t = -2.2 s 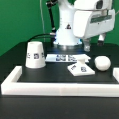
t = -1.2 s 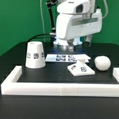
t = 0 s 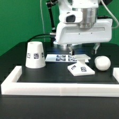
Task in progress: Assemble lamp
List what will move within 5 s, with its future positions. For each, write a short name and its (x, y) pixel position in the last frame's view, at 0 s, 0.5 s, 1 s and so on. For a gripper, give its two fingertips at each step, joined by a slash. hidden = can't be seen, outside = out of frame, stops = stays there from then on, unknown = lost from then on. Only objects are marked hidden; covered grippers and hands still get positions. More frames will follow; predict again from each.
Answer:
white lamp base: (81, 66) (81, 66) (81, 66) (80, 66) (82, 68) (92, 73) (104, 79) (109, 80) stops
gripper: (74, 55)/(92, 54) (74, 56)/(91, 55) (73, 60)/(90, 58) (75, 60)/(88, 59) (75, 60)/(88, 59) (85, 67)/(99, 65) (99, 73)/(115, 72) (103, 74)/outside (102, 70)/outside (99, 56)/outside (98, 54)/(116, 53)

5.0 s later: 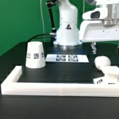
white light bulb: (102, 63) (102, 63) (102, 63) (102, 63) (102, 63) (102, 63) (101, 63) (101, 60) (101, 53) (100, 45) (97, 39)
gripper: (98, 54)/(116, 53) (97, 53)/(115, 52) (96, 56)/(113, 55) (95, 56)/(112, 55) (96, 62)/(112, 60) (94, 65)/(110, 64) (93, 65)/(107, 64) (93, 65)/(106, 64) (92, 49)/(106, 47) (93, 51)/(107, 48) (88, 42)/(103, 39)

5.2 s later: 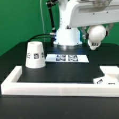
white light bulb: (96, 36) (93, 39) (91, 41) (102, 41) (107, 41) (109, 42) (110, 45) (111, 49) (112, 52) (112, 54) (111, 54)
gripper: (87, 38)/(103, 36) (84, 40)/(100, 39) (82, 39)/(97, 39) (97, 38)/(113, 38) (97, 40)/(112, 40) (101, 40)/(117, 41) (104, 42)/(118, 42) (105, 46)/outside (105, 50)/outside (105, 51)/outside (102, 52)/(118, 52)

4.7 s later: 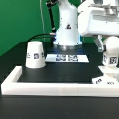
gripper: (104, 51)/(118, 52) (102, 51)/outside (102, 41)/outside (101, 42)/(118, 41) (102, 46)/outside (103, 48)/(117, 46) (102, 48)/(118, 47) (100, 48)/outside (100, 47)/outside (103, 47)/(118, 49) (108, 47)/(115, 50)

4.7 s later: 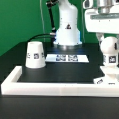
gripper: (104, 47)/(117, 49) (110, 47)/(114, 51) (111, 46)/(114, 51) (109, 47)/outside (105, 49)/outside (102, 50)/outside (103, 50)/outside (107, 51)/outside (112, 51)/(118, 49) (110, 54)/(115, 50) (110, 53)/(114, 51)

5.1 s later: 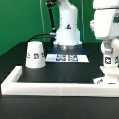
gripper: (110, 53)/(114, 51) (107, 53)/outside (103, 52)/outside (101, 52)/outside (100, 52)/(118, 53) (102, 52)/(116, 54) (106, 51)/(115, 55) (112, 51)/(112, 57) (112, 50)/(113, 57) (108, 51)/outside (103, 52)/outside

